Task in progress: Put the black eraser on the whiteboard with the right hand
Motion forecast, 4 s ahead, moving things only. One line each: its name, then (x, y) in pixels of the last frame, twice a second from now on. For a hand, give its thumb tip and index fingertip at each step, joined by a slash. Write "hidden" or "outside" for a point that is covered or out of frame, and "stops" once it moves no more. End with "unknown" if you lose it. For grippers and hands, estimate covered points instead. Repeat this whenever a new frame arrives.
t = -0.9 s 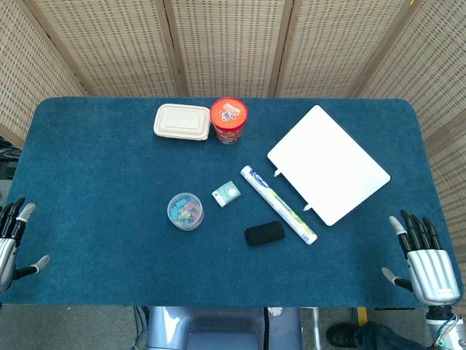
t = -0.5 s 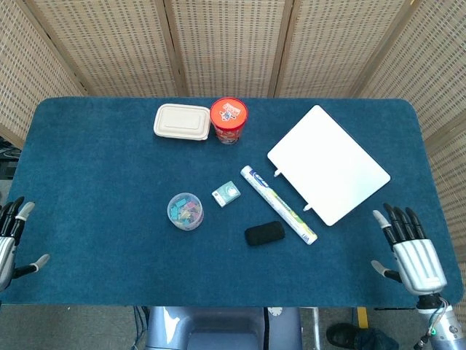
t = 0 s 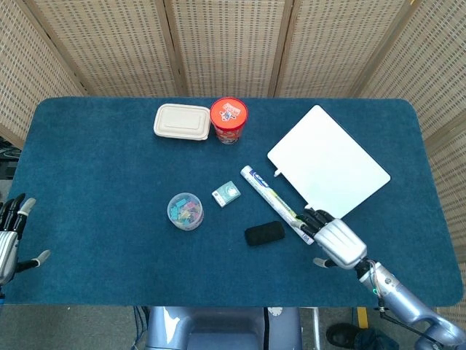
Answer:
black eraser: (264, 233) (264, 233) (264, 233) (267, 236) (291, 202) (316, 180) (333, 176) stops
right robot hand: (315, 260)/(292, 222) (286, 262)/(261, 231) (276, 254)/(253, 225) (269, 248)/(253, 222) (291, 215)/(277, 190) (315, 192)/(304, 168) (333, 188)/(323, 162) (335, 189)/(321, 151) (346, 212)/(336, 166)

